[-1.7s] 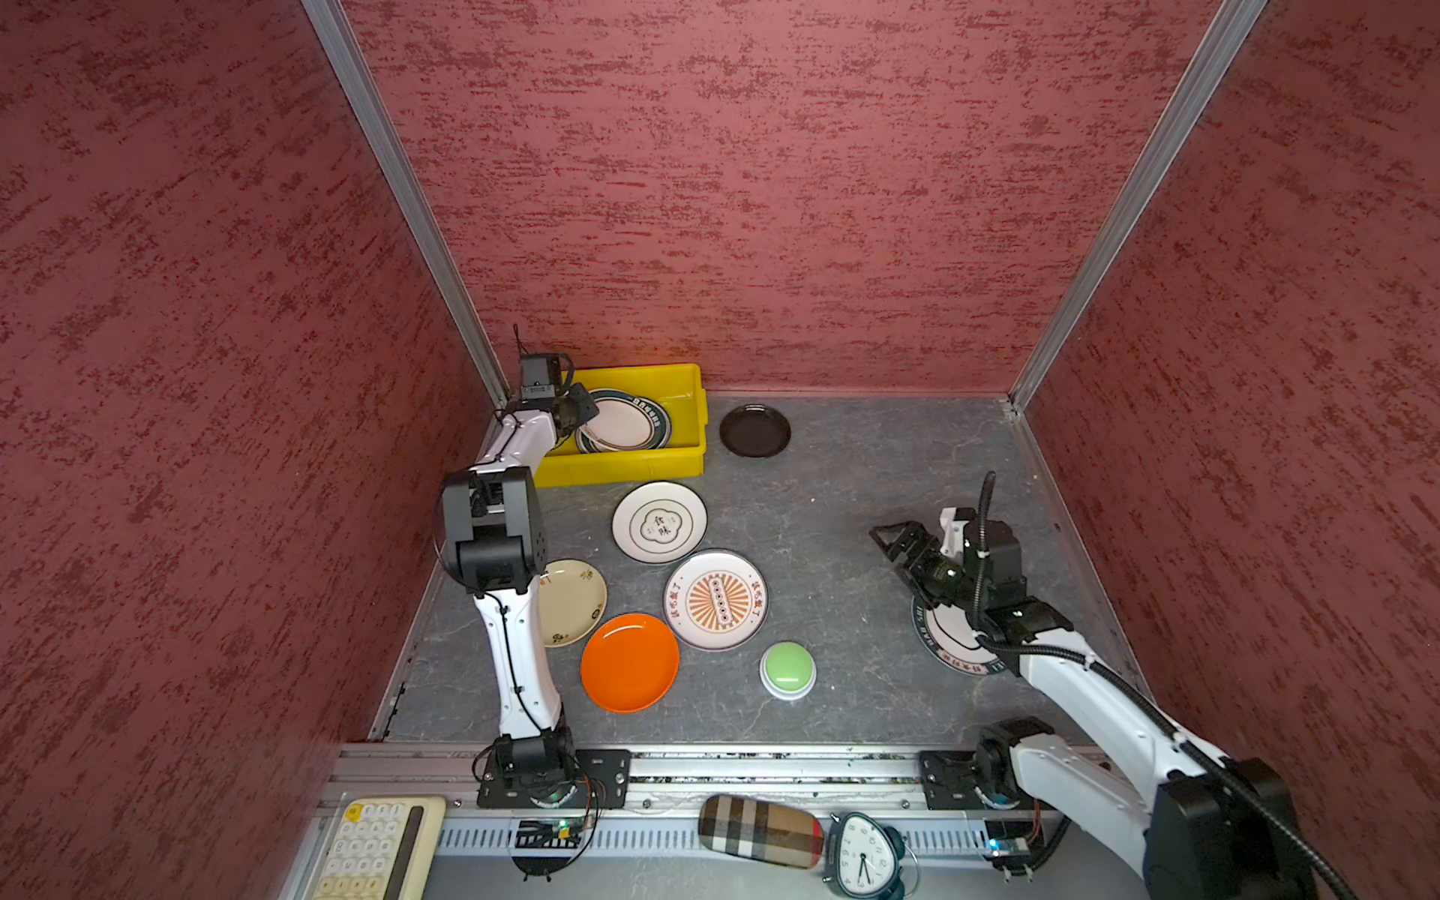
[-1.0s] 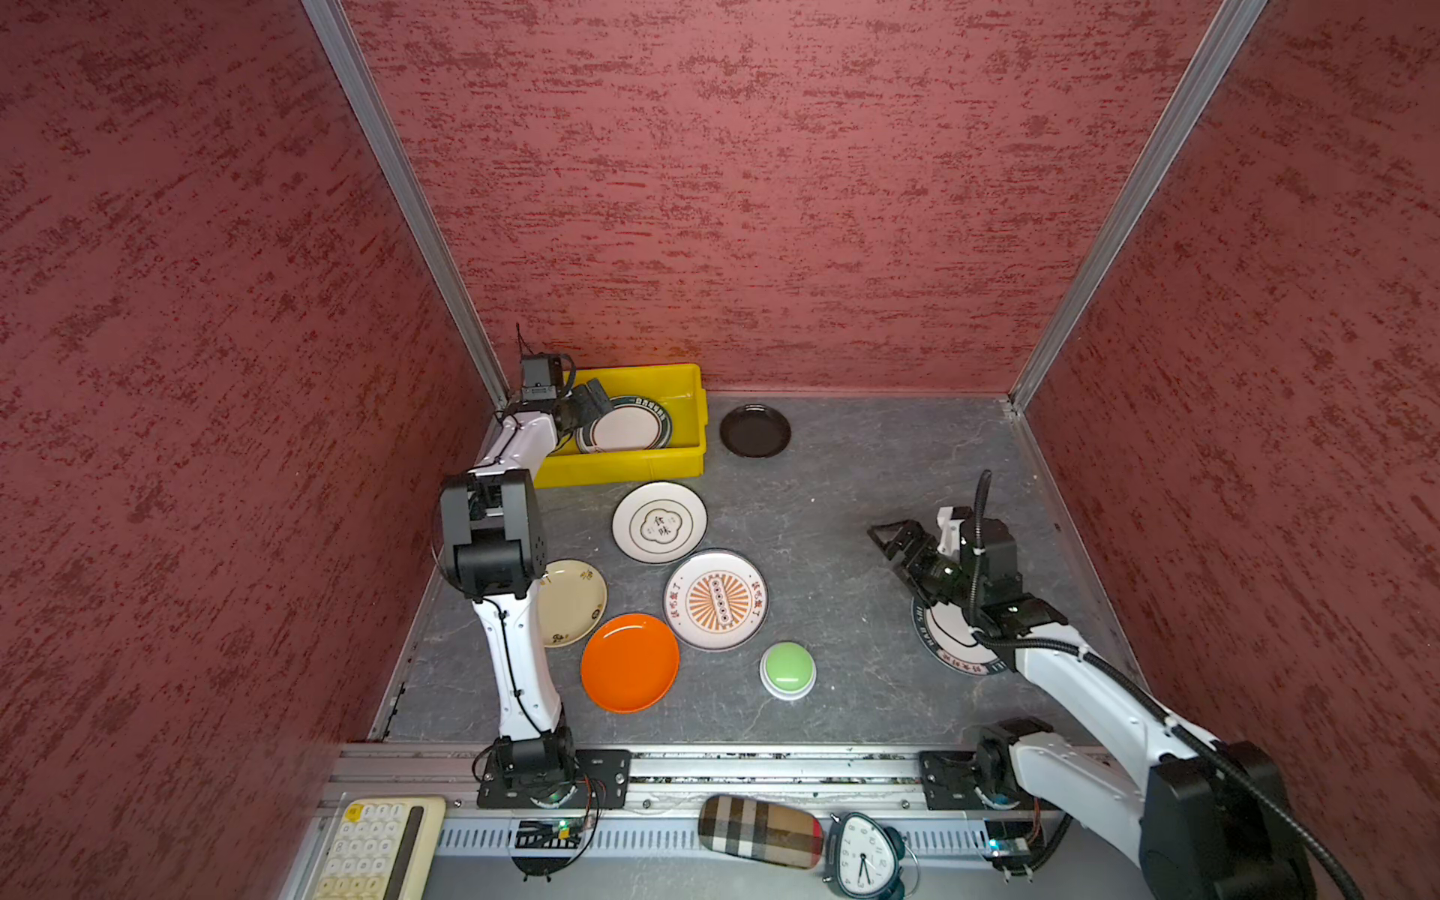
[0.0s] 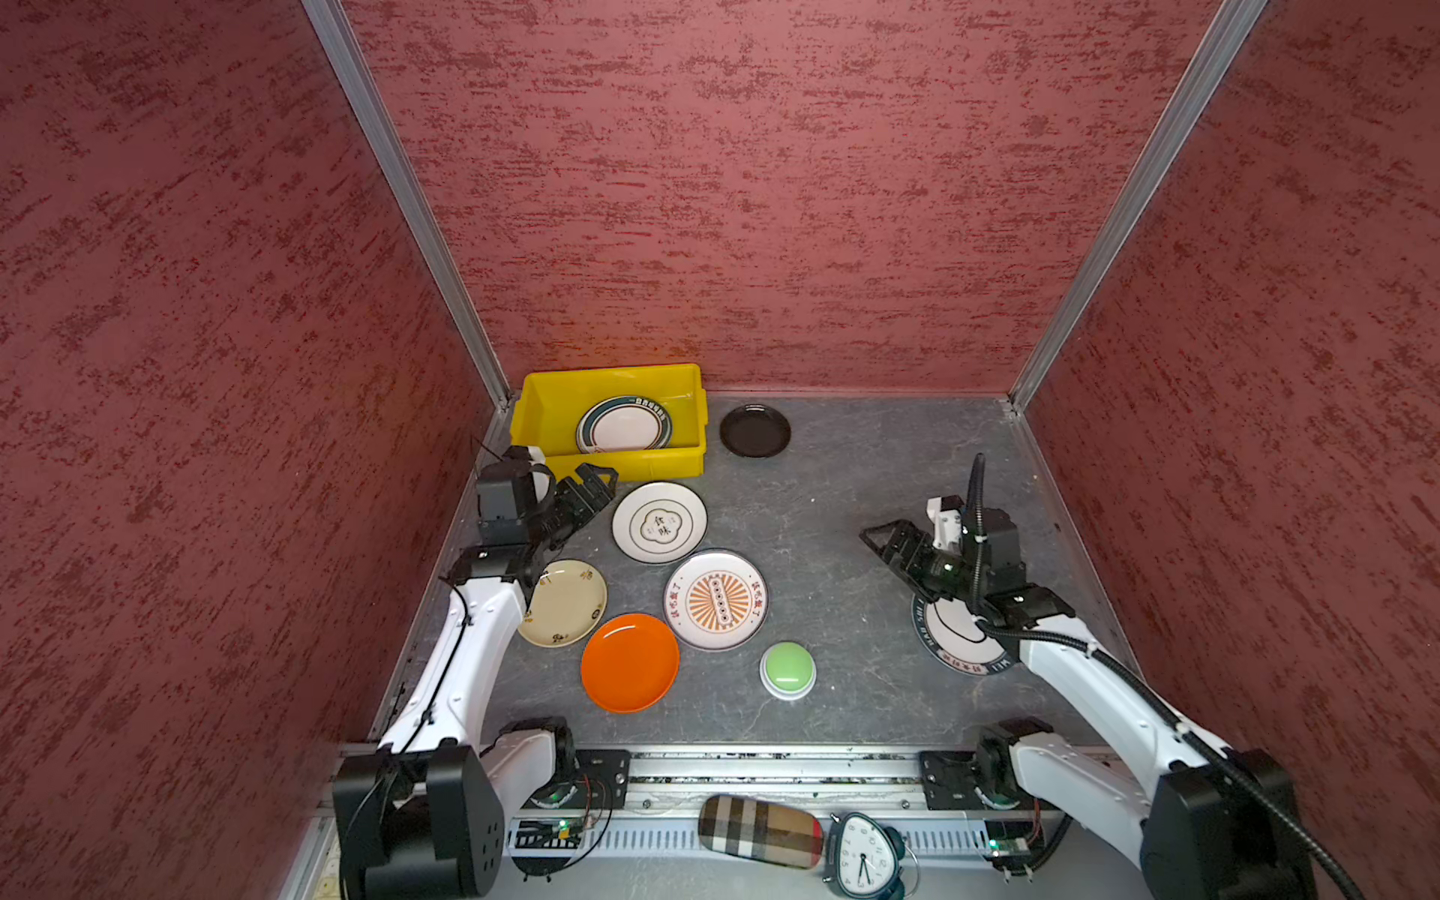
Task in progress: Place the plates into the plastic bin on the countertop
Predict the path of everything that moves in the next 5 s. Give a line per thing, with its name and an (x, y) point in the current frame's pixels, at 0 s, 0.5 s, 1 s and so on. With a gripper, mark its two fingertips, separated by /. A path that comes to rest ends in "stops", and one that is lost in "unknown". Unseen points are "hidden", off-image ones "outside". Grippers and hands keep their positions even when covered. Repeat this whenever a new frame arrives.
robot's left gripper: (580, 506)/(615, 473) (592, 543)/(626, 510) (601, 545)/(633, 512) (611, 534)/(641, 502) (607, 523)/(638, 490) stops
robot's right gripper: (862, 534)/(890, 562) (847, 535)/(876, 563) (843, 532)/(877, 559) (872, 545)/(915, 574) (889, 539)/(936, 569) (903, 559)/(953, 588) (909, 572)/(960, 602) (909, 576)/(960, 604) (909, 582)/(954, 606) (915, 584)/(940, 597) (909, 579)/(926, 589)

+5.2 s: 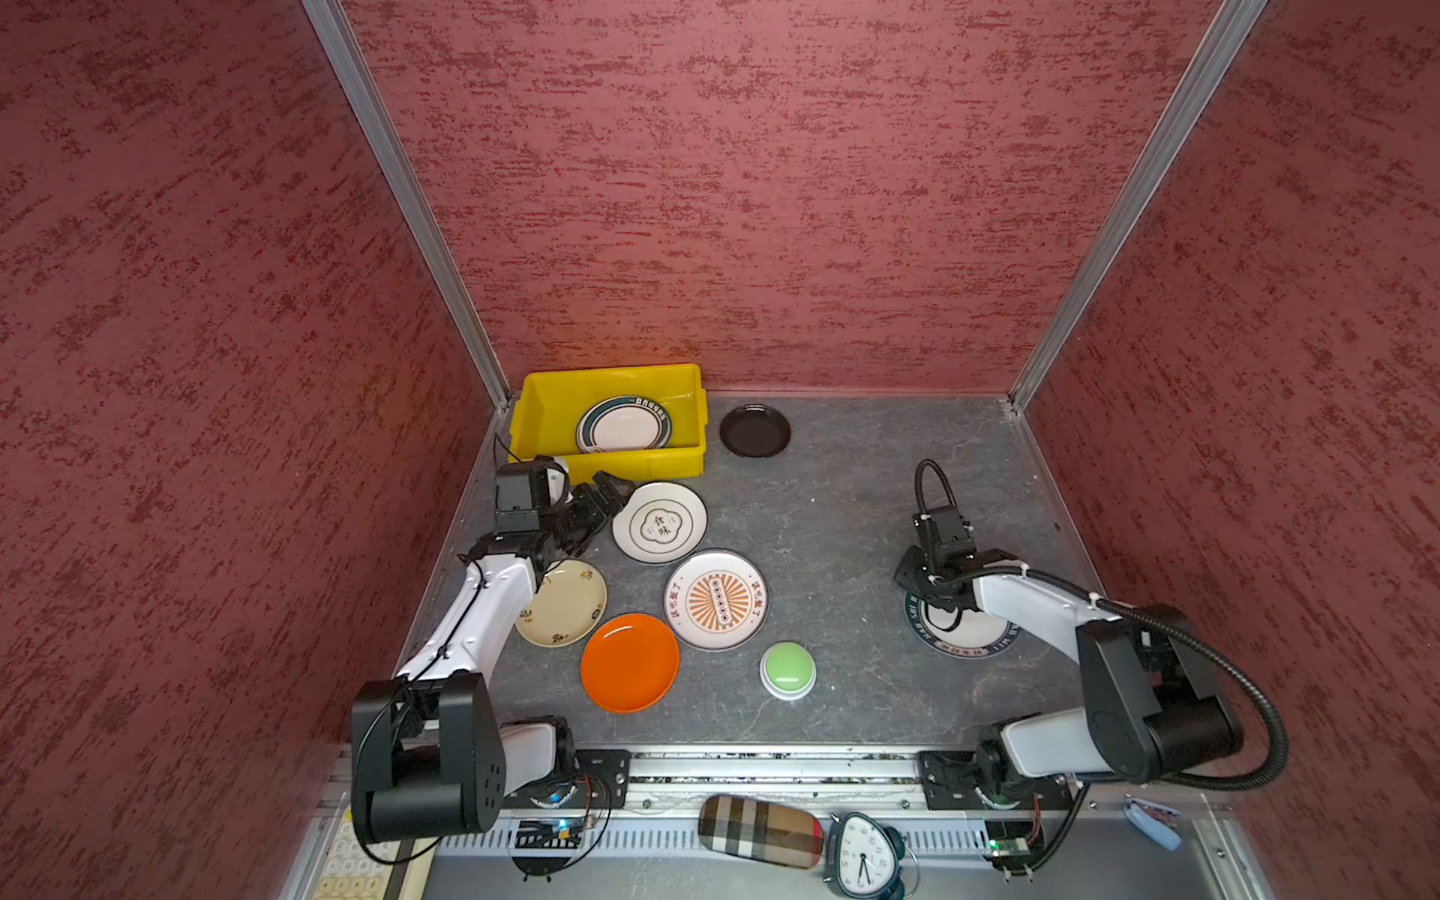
dark-rimmed white plate: (963, 614) (940, 598) (904, 577) (897, 569) (896, 565) (896, 565) (889, 560) (880, 552) (859, 524) (816, 504) (785, 492)
robot's left gripper: (602, 520)/(633, 486) (603, 520)/(633, 486) (602, 520)/(633, 486) (602, 521)/(633, 487) (607, 516)/(637, 482) (663, 510)/(693, 482) (666, 515)/(696, 486) (670, 523)/(701, 492) (691, 512)/(724, 486) (711, 508)/(740, 487) (723, 500)/(739, 488)
robot's right gripper: (903, 575)/(918, 584) (887, 565)/(898, 573) (854, 541)/(863, 548) (844, 528)/(860, 542) (910, 528)/(934, 547) (919, 583)/(937, 605) (918, 581)/(926, 592) (916, 573)/(917, 574) (909, 546)/(909, 547) (859, 515)/(860, 517) (825, 504)/(825, 505)

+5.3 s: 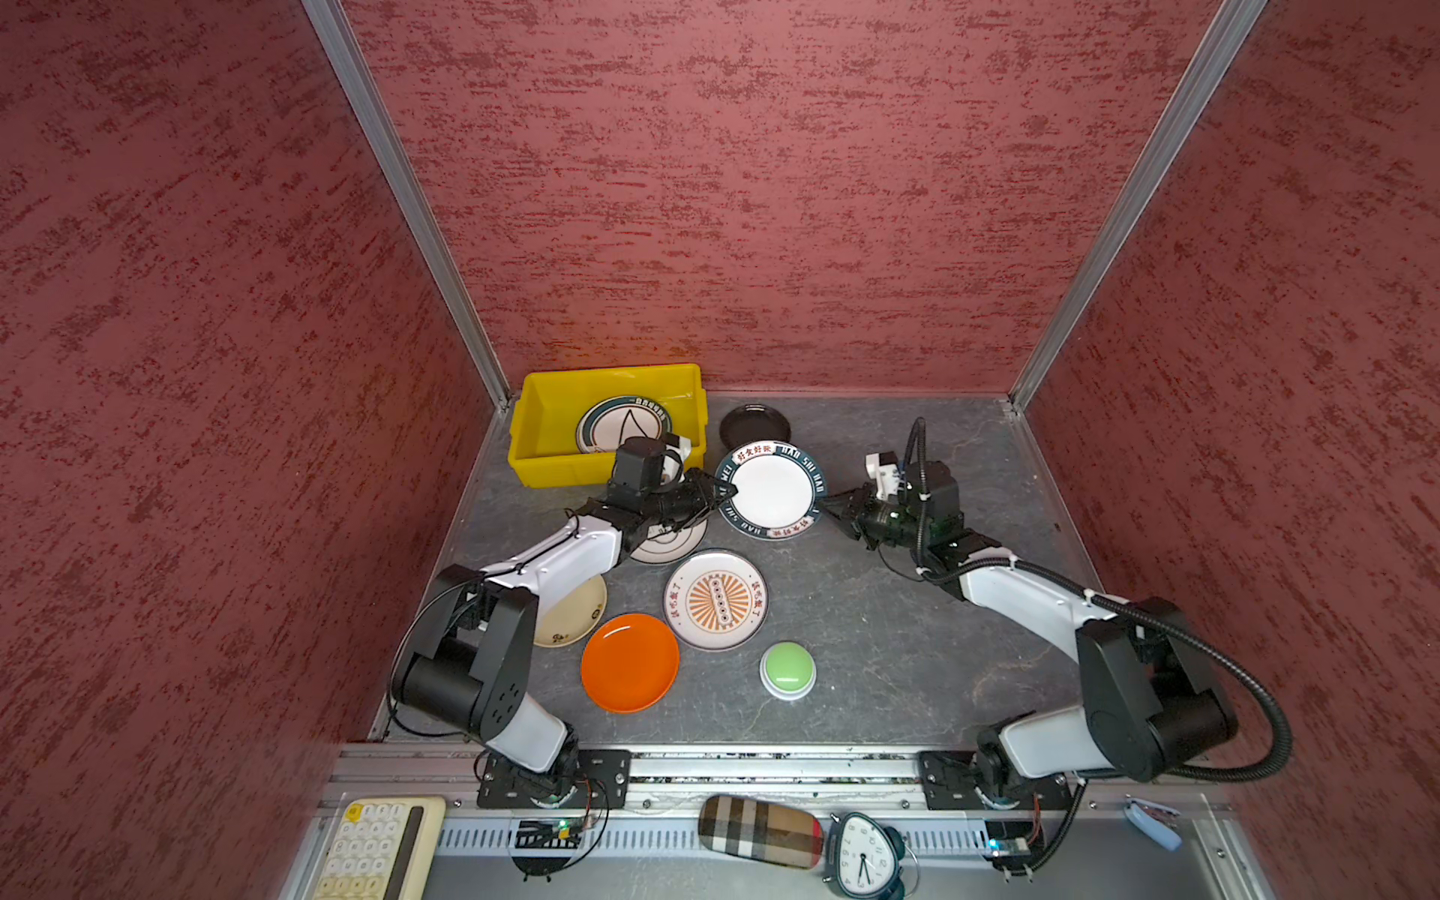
dark-rimmed white plate: (770, 488) (743, 490) (721, 477) (677, 423) (627, 398) (615, 409) (621, 416) (623, 421) stops
robot's left gripper: (729, 496)/(736, 489) (714, 494)/(715, 492) (689, 486)/(691, 484) (646, 421)/(648, 420) (592, 402)/(593, 400) (594, 416)/(596, 414) (596, 420)/(601, 414) (590, 426)/(608, 405) (580, 434)/(611, 402) (574, 421)/(614, 393) (583, 471)/(630, 443)
robot's right gripper: (815, 501)/(816, 502) (803, 489)/(817, 511) (812, 495)/(837, 518) (854, 490)/(894, 501) (819, 501)/(851, 498) (812, 500)/(837, 491) (810, 499)/(836, 493) (825, 492)/(854, 486) (829, 494)/(860, 490) (836, 498)/(867, 497) (837, 518)/(869, 521)

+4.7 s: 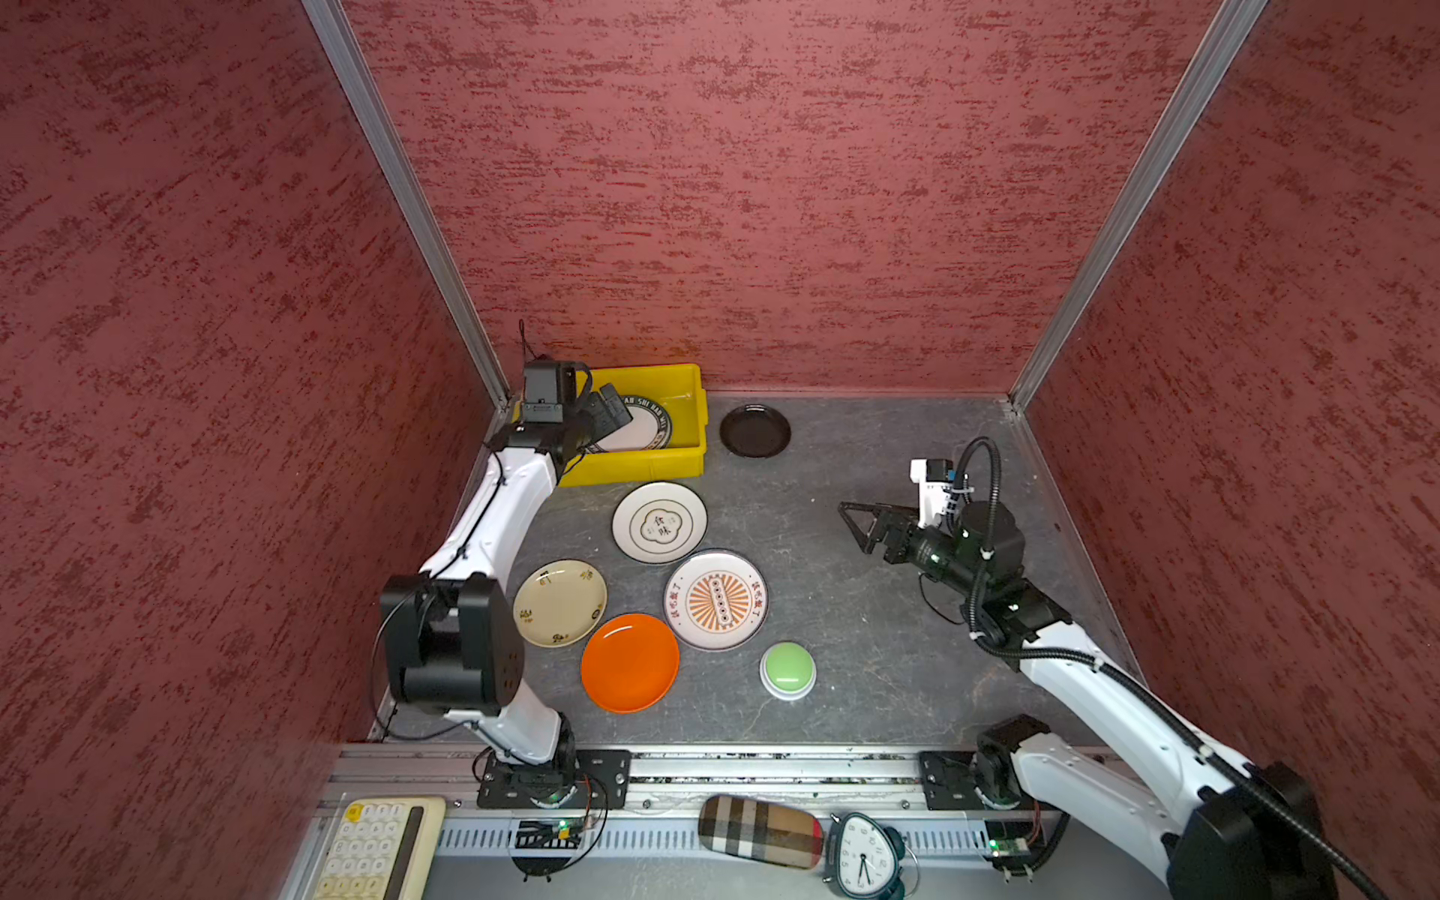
white plate with orange sunburst: (716, 598) (716, 598) (716, 598) (716, 598) (716, 598) (716, 598) (716, 597) (726, 583) (737, 576) (749, 569) (761, 561)
robot's left gripper: (575, 431)/(620, 403) (588, 514)/(636, 487) (622, 586)/(654, 565) (653, 590)/(676, 575) (659, 580)/(680, 566) (662, 583)/(673, 575) (666, 584)/(677, 577) (675, 577)/(681, 572) (691, 577)/(697, 574) (706, 581)/(712, 578) (719, 560)/(721, 559)
robot's right gripper: (840, 506)/(872, 508) (834, 532)/(867, 535) (841, 560)/(873, 564) (837, 558)/(863, 559) (836, 562)/(862, 564) (848, 562)/(878, 565) (853, 564)/(887, 569) (855, 566)/(892, 571) stops

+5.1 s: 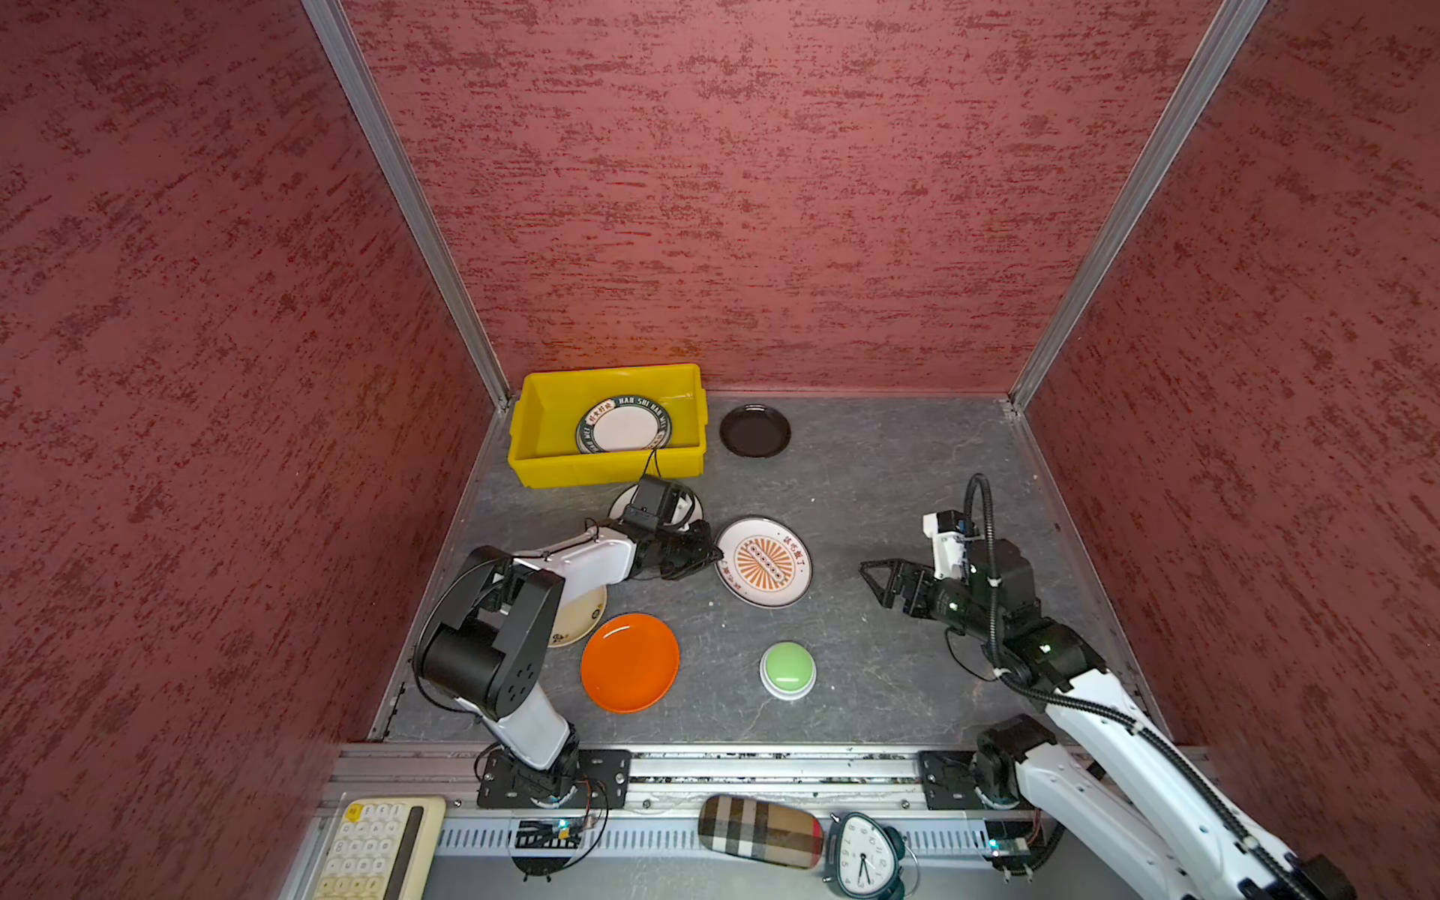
white plate with orange sunburst: (763, 560) (750, 525) (727, 479) (683, 430) (627, 404) (624, 403) (626, 413) stops
robot's left gripper: (719, 557)/(722, 555) (711, 522)/(713, 520) (688, 481)/(690, 480) (634, 435)/(636, 433) (588, 414)/(589, 412) (589, 409)/(591, 407) (591, 421)/(593, 419) (586, 429)/(594, 420) (567, 418)/(585, 402) (548, 463)/(579, 434) (575, 548)/(611, 515)
robot's right gripper: (860, 568)/(899, 576) (862, 567)/(900, 575) (859, 571)/(896, 579) (855, 567)/(891, 576) (855, 562)/(892, 571) (862, 563)/(900, 572) (863, 564)/(902, 574) (865, 566)/(904, 575) (866, 567)/(905, 577) (860, 559)/(897, 570) (830, 543)/(857, 555)

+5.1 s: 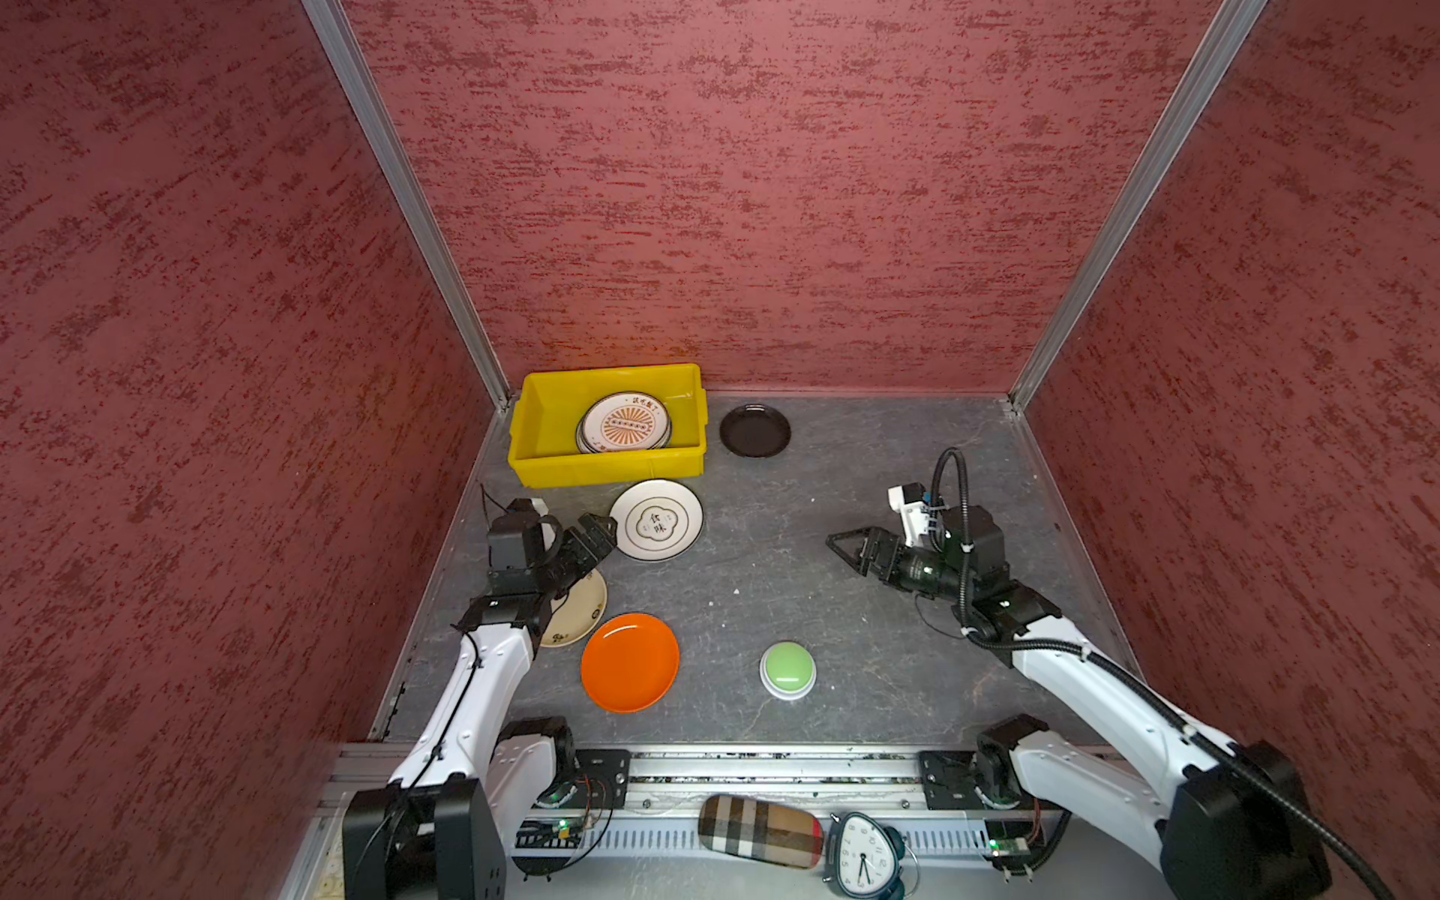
white plate with thin black rings: (655, 520) (655, 520) (655, 520) (655, 520) (655, 519) (662, 517) (687, 519) (717, 516) (718, 475) (670, 427) (621, 407)
robot's left gripper: (579, 556)/(614, 522) (605, 552)/(623, 520) (611, 548)/(624, 522) (617, 545)/(624, 529) (620, 542)/(623, 535) (622, 537)/(623, 535) (648, 535)/(649, 534) (678, 524)/(680, 523) (681, 488)/(683, 487) (621, 430)/(622, 429) (584, 419)/(586, 417)
robot's right gripper: (828, 540)/(853, 553) (831, 533)/(853, 545) (832, 534)/(856, 546) (837, 535)/(862, 547) (842, 544)/(868, 556) (845, 549)/(873, 562) (847, 559)/(875, 574) (856, 561)/(881, 577) (856, 555)/(881, 569) stops

